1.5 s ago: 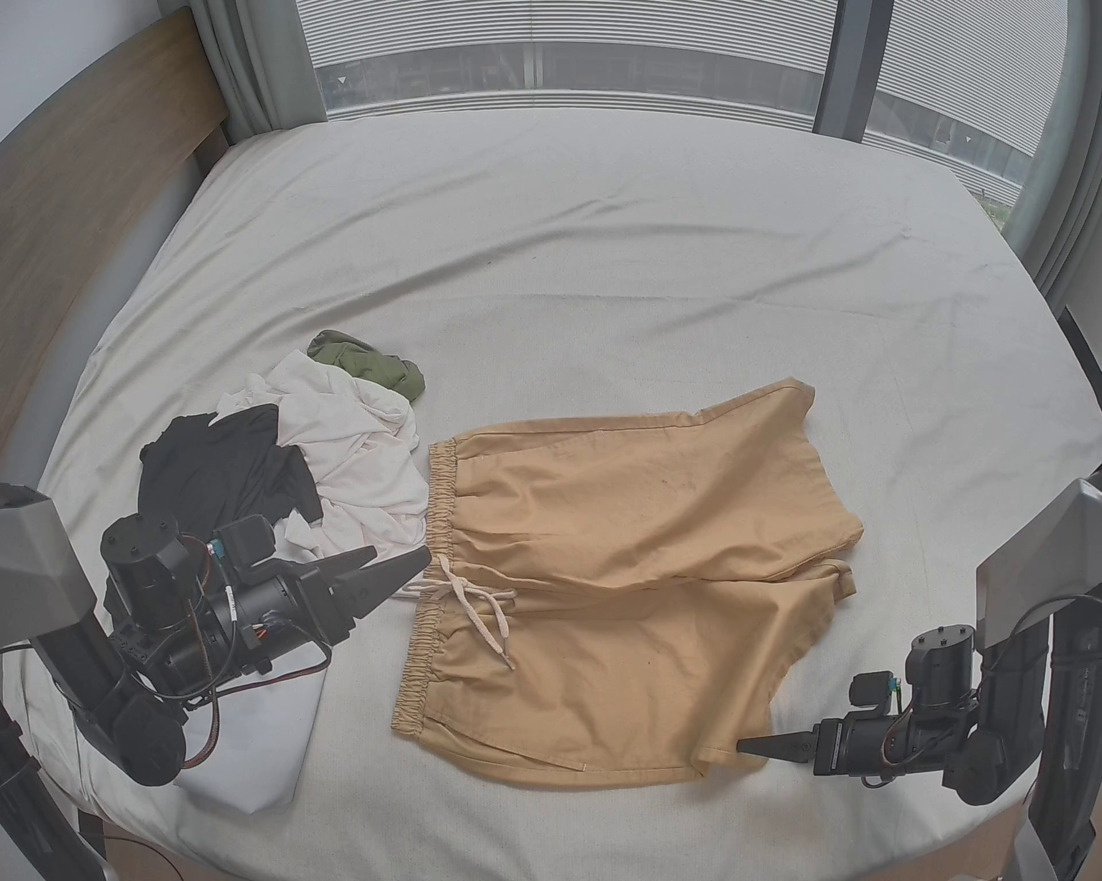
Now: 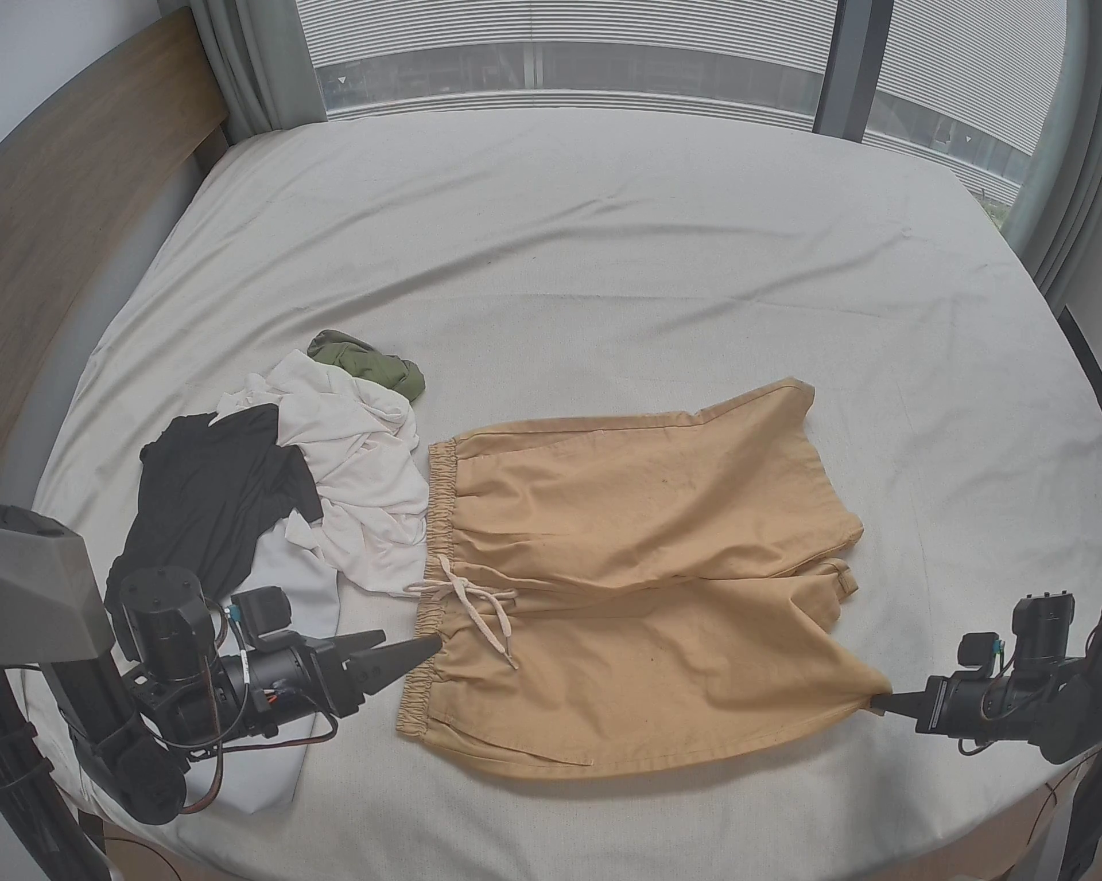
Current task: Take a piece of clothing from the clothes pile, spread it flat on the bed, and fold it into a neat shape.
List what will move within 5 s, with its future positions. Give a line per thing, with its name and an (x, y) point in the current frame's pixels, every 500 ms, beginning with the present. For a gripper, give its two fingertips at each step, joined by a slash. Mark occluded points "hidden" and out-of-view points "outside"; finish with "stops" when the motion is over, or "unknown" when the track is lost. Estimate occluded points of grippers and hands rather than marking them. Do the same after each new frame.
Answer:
tan drawstring shorts: (637, 585) (639, 585) (640, 585) (642, 592) (644, 601) (646, 607) (647, 611) stops
robot's left gripper: (383, 638)/(436, 646) (393, 704)/(448, 709) (400, 726)/(456, 729) (430, 728)/(444, 728) (418, 741)/(423, 742) (414, 753)/(418, 754) (415, 762)/(419, 763) (383, 749)/(439, 762) (385, 727)/(439, 741) stops
robot's right gripper: (877, 696)/(879, 697) (885, 701)/(888, 701) (884, 702)/(886, 702) (885, 703)/(887, 704) (879, 740)/(881, 740) (877, 760)/(879, 760) (878, 761)/(881, 761) (871, 739)/(911, 740) (887, 622)/(927, 630) (855, 591)/(897, 597) (840, 585)/(879, 592)

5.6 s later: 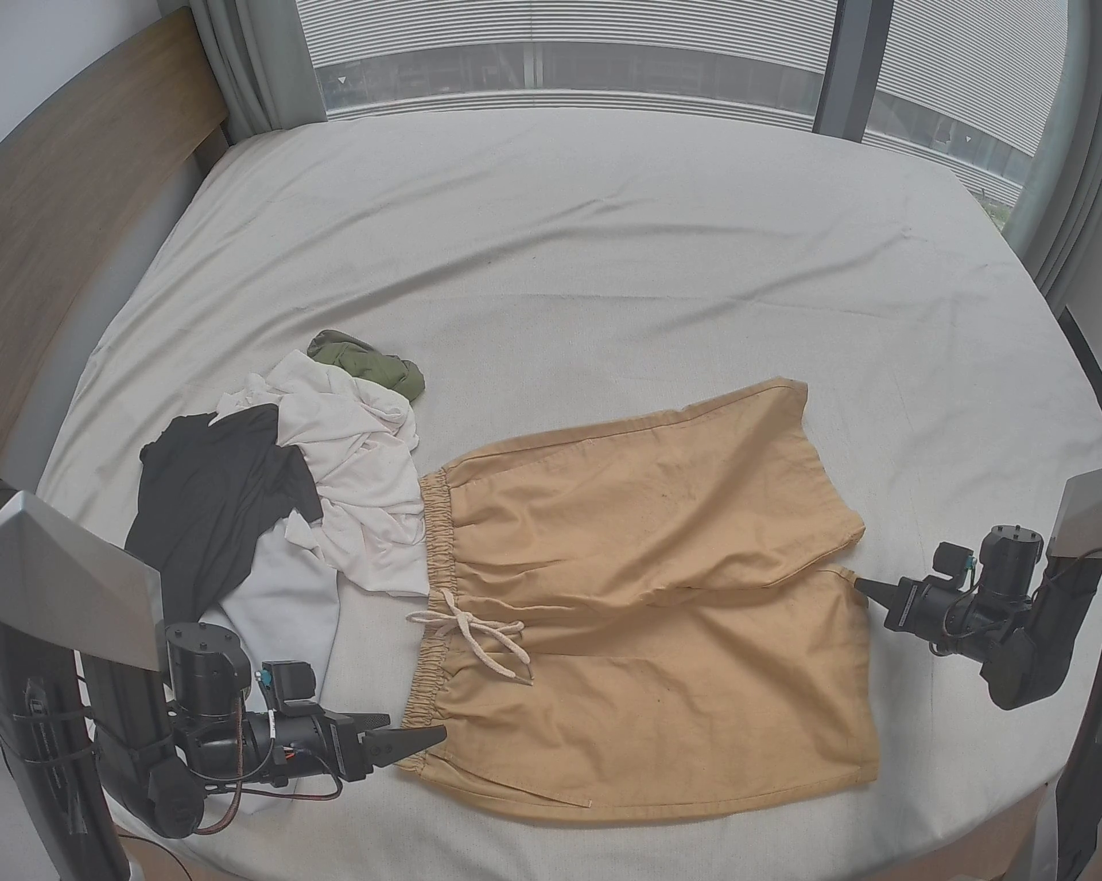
robot's left gripper: (388, 719)/(441, 733) (389, 722)/(442, 737) (385, 734)/(439, 749) (391, 749)/(446, 764) (398, 762)/(452, 778) (422, 767)/(428, 769) stops
robot's right gripper: (860, 577)/(862, 577) (869, 560)/(871, 561) (865, 555)/(878, 559) (867, 547)/(905, 555) (864, 551)/(903, 557) (862, 564)/(903, 566) (850, 666)/(895, 654) (843, 734)/(890, 723) (827, 761)/(874, 752) (838, 764)/(842, 763) (852, 765)/(855, 765)

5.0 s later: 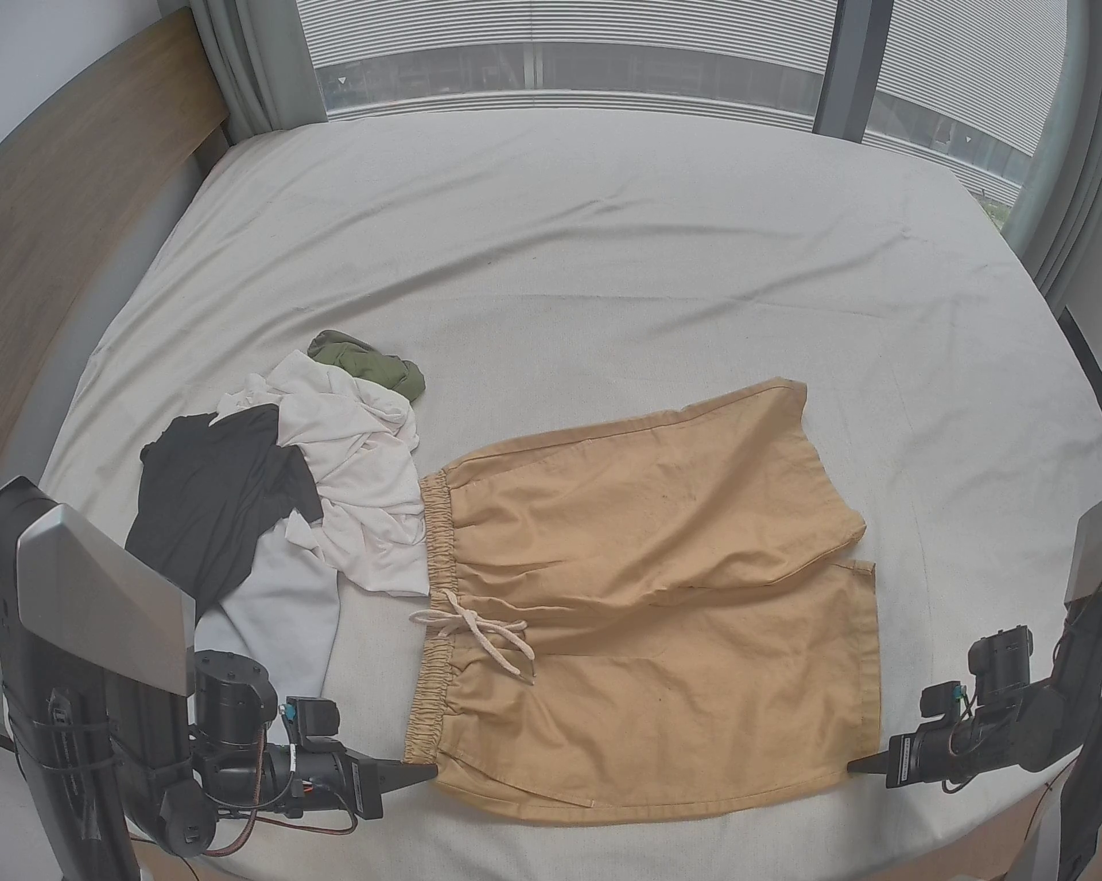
tan drawstring shorts: (651, 614) (653, 619) (650, 644) (643, 676) (637, 691) (634, 670) (632, 634) (630, 607) (628, 592) (626, 586) (624, 580)
robot's left gripper: (430, 769)/(434, 770) (417, 774)/(421, 775) (401, 799)/(405, 800) (388, 846)/(392, 848) (378, 862)/(381, 864) (362, 797)/(365, 798) (355, 742)/(358, 743) (363, 730)/(366, 732) (363, 702)/(366, 703) (367, 675)/(370, 676) (370, 658)/(373, 658)
robot's right gripper: (852, 765)/(855, 765) (865, 776)/(868, 775) (877, 800)/(880, 798) (885, 814)/(888, 812) (889, 824)/(892, 822) (904, 727)/(907, 726) (915, 615)/(917, 615) (901, 523)/(903, 524) (884, 463)/(886, 465) (865, 438)/(868, 440) (849, 425)/(852, 427)

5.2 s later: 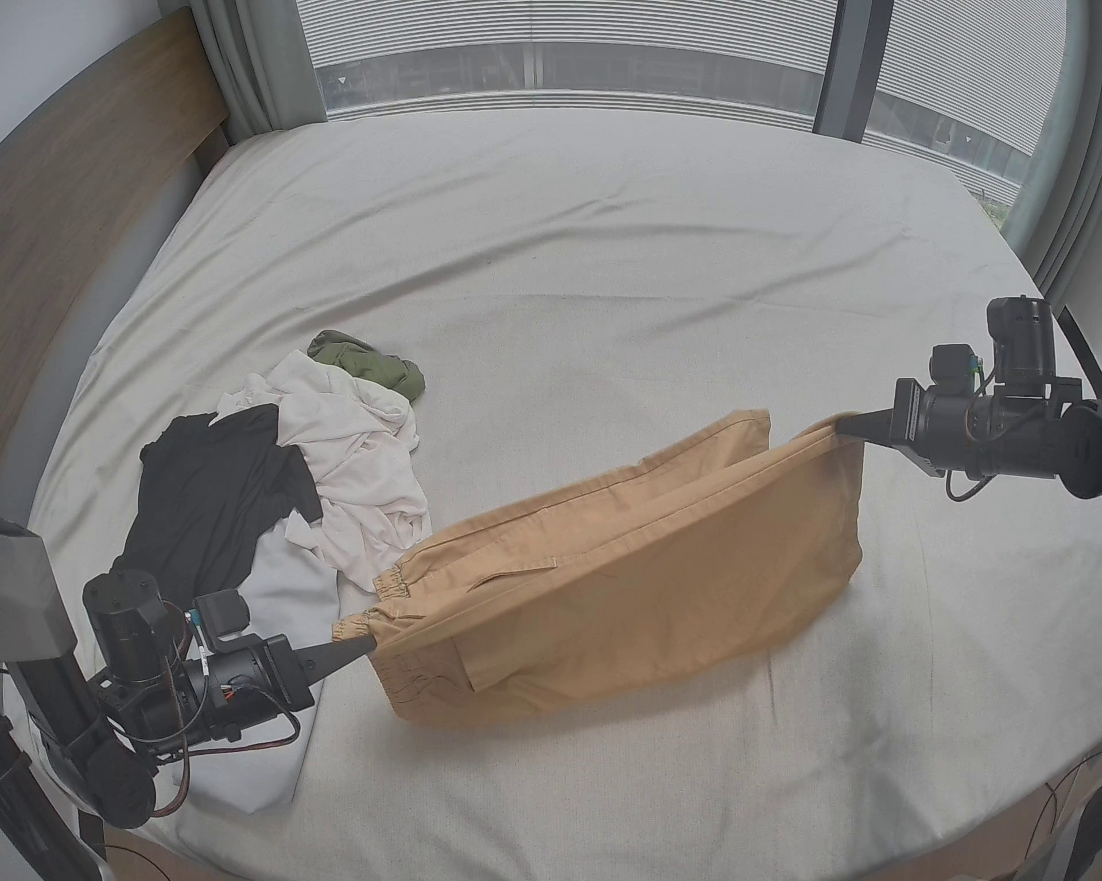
robot's left gripper: (366, 638)/(369, 637) (376, 614)/(379, 612) (381, 601)/(384, 599) (362, 604)/(401, 571) (357, 609)/(395, 576) (366, 635)/(407, 608) (370, 646)/(422, 642) (368, 642)/(422, 643) (365, 640)/(418, 640) stops
robot's right gripper: (840, 420)/(843, 422) (817, 414)/(820, 416) (803, 411)/(806, 413) (777, 381)/(825, 407) (796, 428)/(849, 455) (824, 518)/(875, 540) (822, 580)/(873, 599) (809, 589)/(859, 609) (793, 571)/(839, 597) (765, 547)/(803, 579) (747, 548)/(781, 579)

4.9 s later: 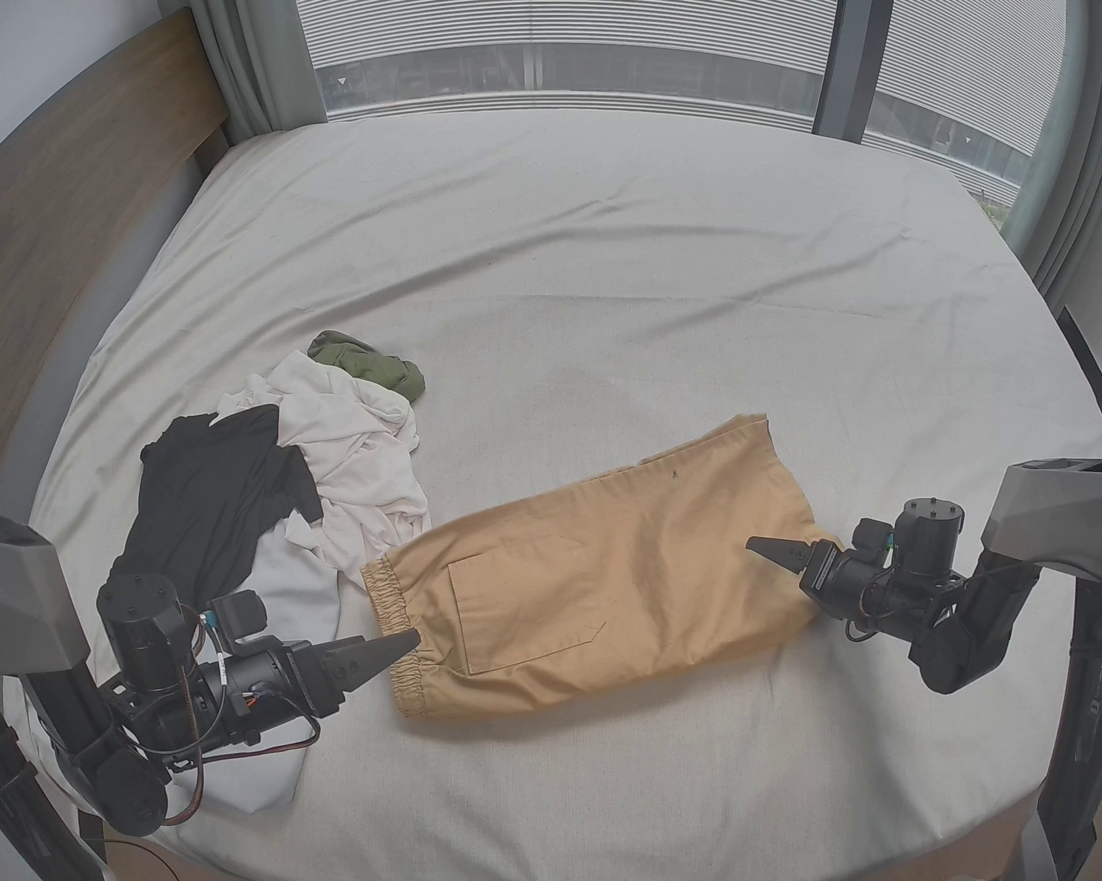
tan drawstring shorts: (615, 576) (616, 578) (627, 585) (663, 606) (701, 628) stops
robot's left gripper: (362, 639)/(414, 637) (355, 637)/(407, 633) (356, 639)/(407, 634) (360, 645)/(412, 641) (379, 661)/(433, 660) (402, 674)/(458, 676) (420, 687)/(477, 689) (434, 683)/(492, 685) (452, 683)/(510, 684) (470, 673)/(528, 672) (492, 667)/(532, 663)
robot's right gripper: (748, 546)/(783, 577) (765, 579)/(767, 581) (796, 592)/(798, 594) (837, 618)/(840, 620) (874, 642)/(876, 643) (867, 641)/(890, 652) (921, 570)/(953, 594) (875, 511)/(910, 524) (869, 514)/(903, 526) stops

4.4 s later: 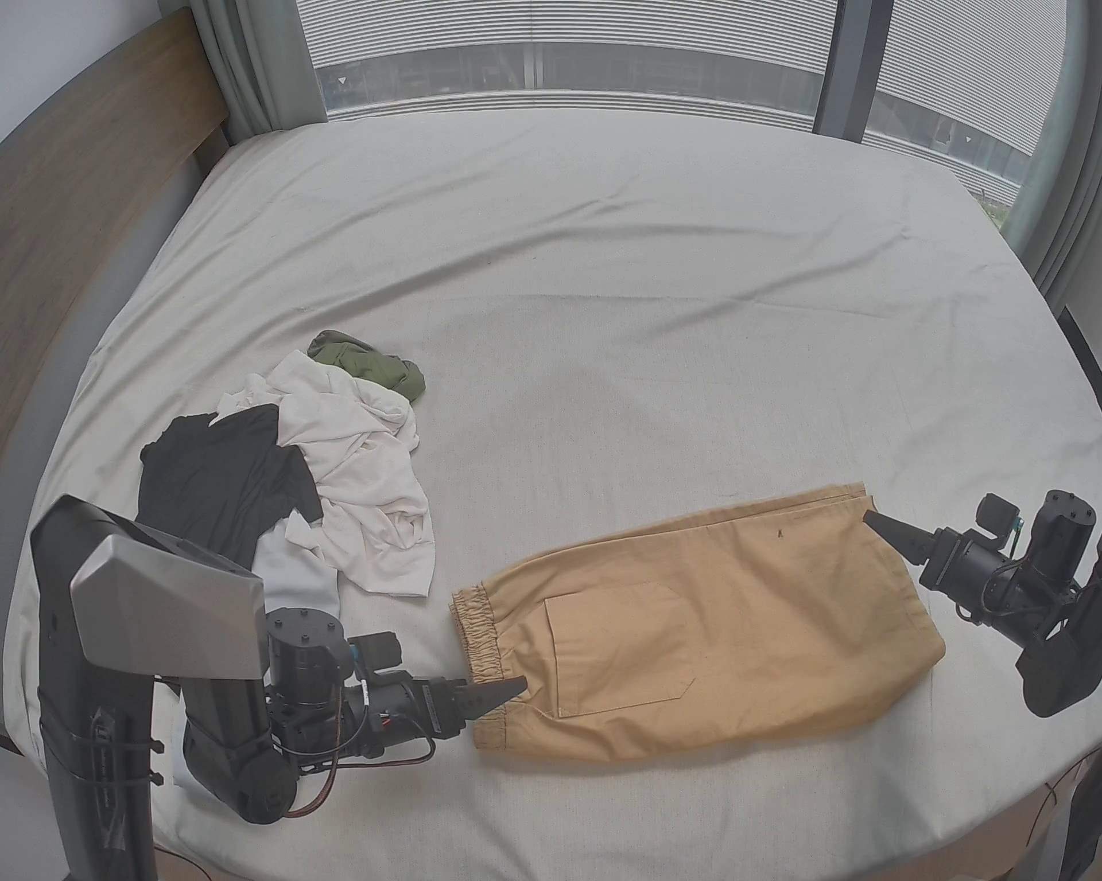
tan drawstring shorts: (704, 632) (703, 631) (694, 634) (651, 654) (613, 669) (594, 665) (580, 663) (592, 664) (627, 662) (661, 659) (676, 658)
robot's left gripper: (465, 680)/(523, 680) (486, 666)/(539, 661) (494, 674)/(502, 673) (436, 702)/(444, 701) (395, 688)/(402, 686) (372, 671)/(378, 668) (355, 663)/(360, 659) (400, 675)/(405, 674) (477, 652)/(484, 652) (576, 643)/(583, 643) (652, 640)/(660, 640)
robot's right gripper: (869, 511)/(904, 523) (867, 513)/(901, 524) (864, 522)/(898, 532) (848, 540)/(882, 548) (841, 547)/(876, 555) (840, 548)/(875, 557) (839, 549)/(874, 557) (831, 559)/(867, 566) (823, 565)/(859, 571) (822, 555)/(858, 557) (827, 547)/(862, 549)

